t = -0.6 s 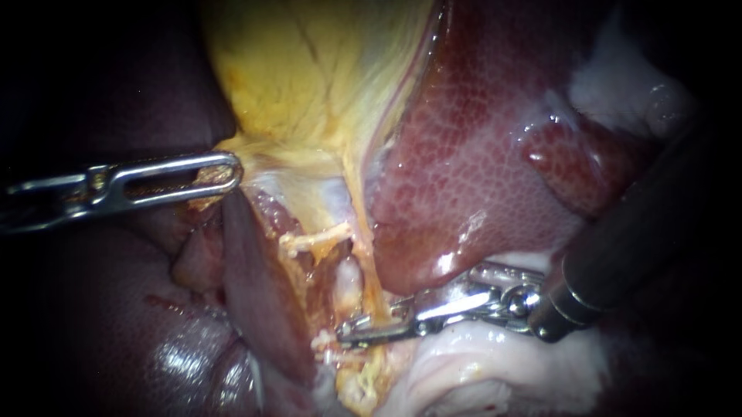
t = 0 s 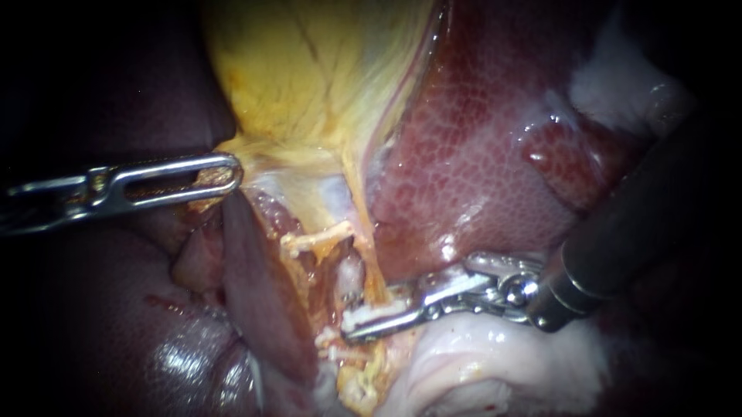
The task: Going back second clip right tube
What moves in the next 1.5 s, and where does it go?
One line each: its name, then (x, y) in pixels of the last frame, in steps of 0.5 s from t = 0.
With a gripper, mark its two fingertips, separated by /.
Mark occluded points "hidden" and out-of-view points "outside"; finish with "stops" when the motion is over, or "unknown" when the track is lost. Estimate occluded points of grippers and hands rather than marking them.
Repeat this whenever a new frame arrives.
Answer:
yellow gallbladder: (322, 83) (322, 83) (325, 85) (342, 89)
left gripper: (240, 168)/(236, 178) (241, 170)/(236, 180) (250, 180)/(246, 191) (297, 203)/(294, 214)
right gripper: (347, 300)/(344, 335) (388, 264)/(389, 319) (442, 227)/(444, 290) (460, 210)/(462, 277)

